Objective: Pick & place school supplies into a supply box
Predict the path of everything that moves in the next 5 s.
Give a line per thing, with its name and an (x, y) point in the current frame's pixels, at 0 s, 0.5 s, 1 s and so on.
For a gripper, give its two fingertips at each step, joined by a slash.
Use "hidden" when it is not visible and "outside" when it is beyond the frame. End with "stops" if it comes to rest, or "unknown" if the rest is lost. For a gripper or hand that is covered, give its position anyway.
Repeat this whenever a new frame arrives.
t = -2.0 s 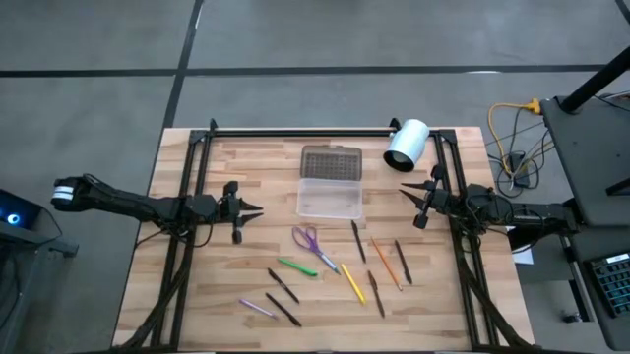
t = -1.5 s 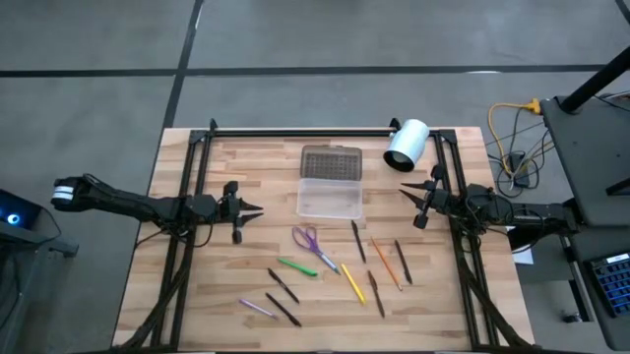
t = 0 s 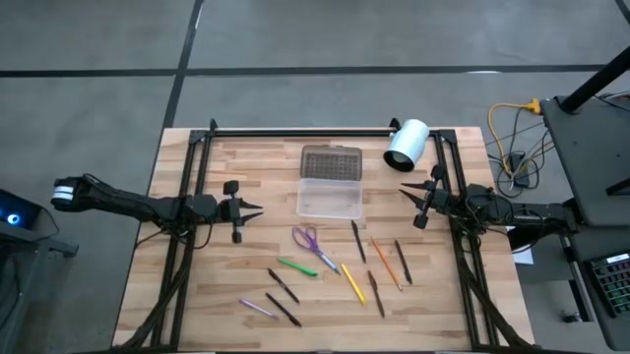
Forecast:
robot's right gripper: (399, 189)/(400, 185) (399, 189)/(400, 185) (399, 189)/(400, 185) (399, 189)/(400, 185) (412, 198)/(413, 194) (435, 179)/(436, 174) (459, 157)/(459, 153) (445, 151)/(445, 147) (428, 158)/(430, 157) (421, 178)/(424, 177) (416, 197)/(419, 197)

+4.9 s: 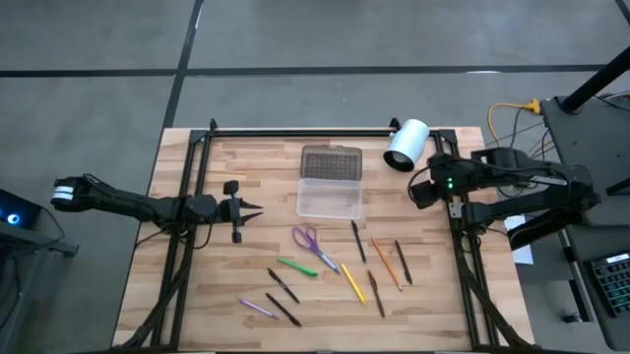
robot's right gripper: (416, 195)/(419, 195) (419, 202)/(422, 201) (421, 216)/(424, 215) (421, 228)/(424, 226) (418, 240)/(422, 238) (417, 247)/(420, 245) (404, 251)/(407, 249) (394, 243)/(398, 242) (397, 248)/(401, 246) (400, 251)/(404, 250) (400, 254)/(404, 253)

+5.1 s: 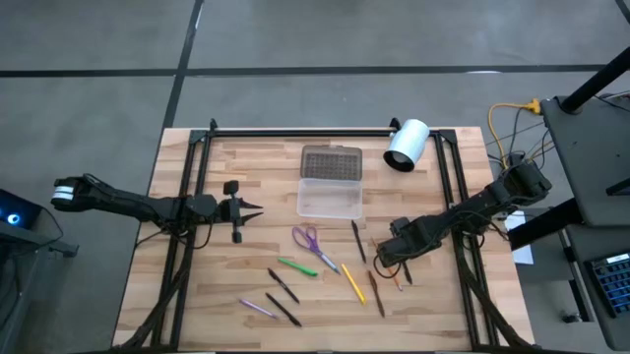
black pen: (404, 262) (404, 262) (405, 262) (406, 263) hidden hidden (371, 211) (350, 199) (339, 196) (334, 195) (333, 194)
robot's right gripper: (400, 254)/(404, 253) (403, 258)/(406, 257) (402, 259)/(405, 257) (402, 258)/(404, 257) (405, 252)/(405, 252) (386, 226)/(386, 225) (366, 207)/(366, 207) (342, 197)/(342, 197) (336, 191)/(337, 189) (336, 190)/(337, 188) (335, 196)/(336, 193)

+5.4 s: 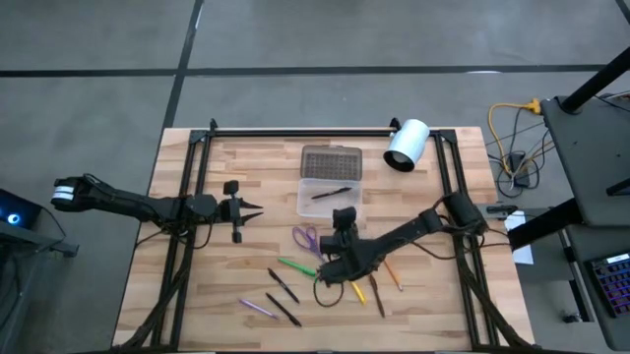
black pen: hidden hidden (358, 241) (358, 241) (358, 241) (358, 240) (356, 241) (347, 242) (335, 233) (330, 205) (332, 198)
robot's right gripper: (334, 213)/(334, 210) (335, 226)/(335, 224) (345, 232)/(348, 231) (355, 243)/(358, 241) (359, 247)/(362, 246) (361, 249)/(364, 248) (361, 246)/(362, 246) (352, 246)/(352, 246) (340, 237)/(340, 237) (335, 205)/(335, 205) (335, 200)/(337, 198)

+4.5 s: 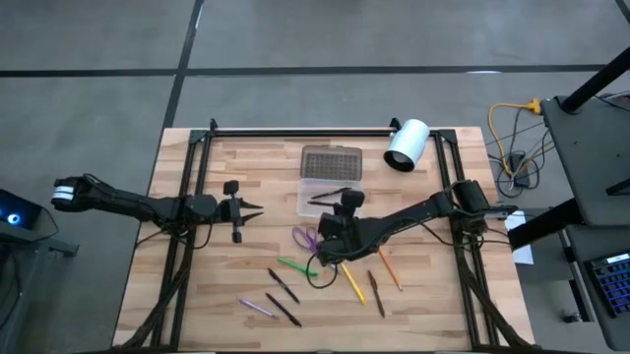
robot's right gripper: (335, 205)/(335, 205) (335, 200)/(337, 198) (335, 201)/(337, 196) (335, 201)/(337, 197) (336, 204)/(338, 200) (351, 225)/(354, 223) (373, 242)/(376, 239) (375, 249)/(378, 247) (376, 251)/(380, 248) (378, 261)/(381, 259) (377, 255)/(381, 252)

